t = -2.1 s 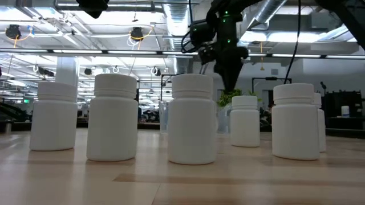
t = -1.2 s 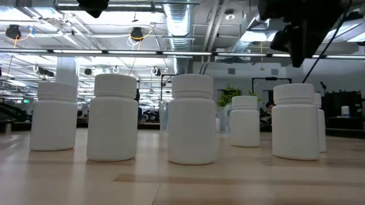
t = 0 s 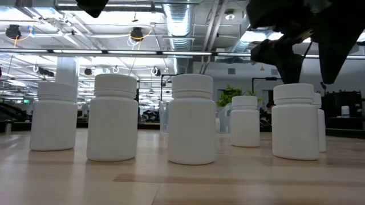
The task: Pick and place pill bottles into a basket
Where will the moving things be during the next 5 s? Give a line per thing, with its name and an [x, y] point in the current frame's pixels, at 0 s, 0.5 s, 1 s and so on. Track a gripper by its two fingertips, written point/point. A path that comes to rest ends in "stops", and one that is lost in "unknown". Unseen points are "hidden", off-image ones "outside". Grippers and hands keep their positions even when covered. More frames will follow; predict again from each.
white pill bottle: [308, 122] [308, 122] [308, 122] [308, 122] [310, 122] [301, 111] [272, 84] [238, 72] [221, 75] [218, 82] [218, 110]
robot's right gripper: [326, 83]/[292, 93] [324, 82]/[288, 92] [319, 87]/[284, 95] [321, 108]/[285, 112] [317, 108]/[292, 112] [308, 100]/[288, 104] [276, 72]/[263, 78] [240, 62]/[233, 66] [225, 68]/[220, 70] [220, 74]/[216, 76] [221, 103]/[217, 104]

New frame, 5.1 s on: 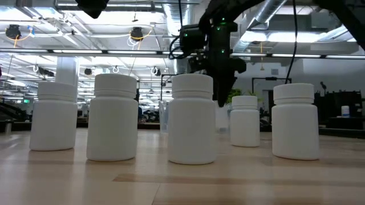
robot's left gripper: [105, 6]/outside [103, 8]/outside [103, 9]/outside [103, 9]/outside [110, 5]/outside [118, 19]/[94, 1] [125, 26]/[105, 13] [129, 32]/[113, 20] [135, 55]/[123, 42] [132, 75]/[114, 68] [133, 95]/[111, 93]
robot's right gripper: [220, 107]/[216, 107] [220, 114]/[215, 114] [221, 110]/[213, 110] [229, 82]/[221, 86] [228, 38]/[227, 45] outside/[238, 6] outside outside/[242, 4] outside/[246, 9] [248, 9]/[242, 19] [247, 12]/[242, 20]

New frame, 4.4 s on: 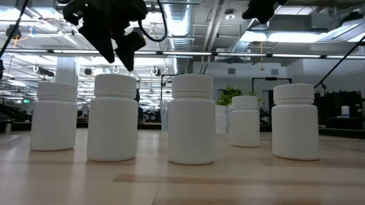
robot's left gripper: [131, 70]/[113, 63] [133, 92]/[112, 89] [136, 100]/[115, 100] [136, 100]/[115, 99] [136, 100]/[114, 100] [132, 110]/[110, 109] [134, 110]/[112, 109] [132, 110]/[115, 109] [129, 110]/[116, 109] [140, 88]/[129, 87] [166, 60]/[159, 59]
robot's right gripper: [249, 8]/[243, 18] [247, 12]/[242, 20] [245, 11]/[241, 19] [245, 11]/[241, 19] [243, 14]/[240, 21] stops

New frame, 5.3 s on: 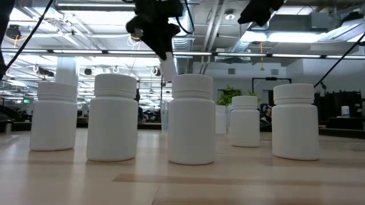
white pill bottle: [168, 67] [175, 89] hidden [172, 113] [173, 113] [173, 113] [173, 114] [173, 117] stops
robot's left gripper: [171, 59]/[166, 60] [179, 80]/[173, 81] [183, 90]/[177, 90] [179, 107]/[172, 105] [179, 108]/[172, 107] [179, 108]/[173, 106] [179, 108]/[172, 106] [179, 108]/[171, 107] [174, 109]/[166, 108] [185, 90]/[177, 88] [180, 43]/[177, 36]

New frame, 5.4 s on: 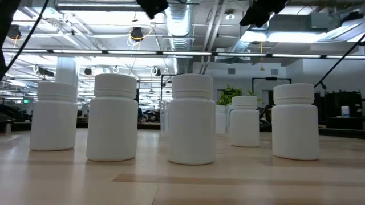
robot's left gripper: [151, 19]/[140, 5] [114, 28]/[92, 10] [63, 14]/outside [78, 11]/outside [110, 40]/[80, 33] [118, 81]/[89, 74] [127, 80]/[98, 75] [124, 86]/[94, 81] [122, 95]/[92, 90] [120, 102]/[89, 97] [121, 103]/[91, 98]
robot's right gripper: [245, 18]/[241, 23] [267, 6]/[258, 15] outside/[250, 6] [256, 15]/[247, 26] [259, 10]/[248, 20] [262, 11]/[250, 21] [262, 12]/[251, 21] [264, 14]/[253, 23] [264, 14]/[252, 24] [263, 15]/[252, 24] [261, 16]/[250, 25]

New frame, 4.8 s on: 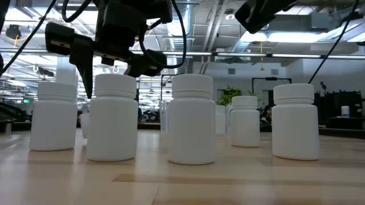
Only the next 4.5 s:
white pill bottle: [95, 120] [86, 127] [81, 129] stops
robot's left gripper: [120, 103]/[90, 98] [121, 103]/[91, 98] [114, 100]/[85, 93] [95, 90]/[60, 82] [87, 77]/[48, 62] [103, 68]/[58, 52] [107, 66]/[62, 51] [98, 75]/[51, 58] [88, 76]/[37, 58] [84, 87]/[28, 71]
robot's right gripper: [261, 16]/[250, 25] [261, 17]/[250, 25] [260, 17]/[250, 25] [261, 16]/[250, 25] [260, 19]/[250, 28] [265, 24]/[254, 32] [274, 32]/[262, 39] [271, 36]/[260, 42] stops

